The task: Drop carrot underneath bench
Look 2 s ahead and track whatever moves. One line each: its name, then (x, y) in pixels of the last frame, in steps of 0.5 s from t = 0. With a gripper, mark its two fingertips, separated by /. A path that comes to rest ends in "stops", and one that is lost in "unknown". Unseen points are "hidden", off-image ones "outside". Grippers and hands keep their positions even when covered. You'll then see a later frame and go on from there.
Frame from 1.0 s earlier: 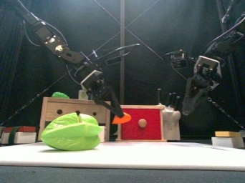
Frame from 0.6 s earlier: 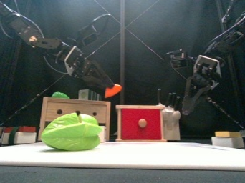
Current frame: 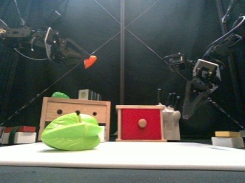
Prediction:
orange toy carrot piece: (90, 62) (66, 77) (37, 106) (32, 114) hidden
left gripper: (89, 57)/(86, 61) (65, 73)/(62, 78) (36, 100)/(33, 102) (32, 109)/(29, 110) (34, 118)/(31, 118)
right gripper: (185, 118)/(187, 118) (181, 116)/(183, 117) (178, 116)/(180, 117) (176, 119)/(178, 120) (176, 118)/(178, 119)

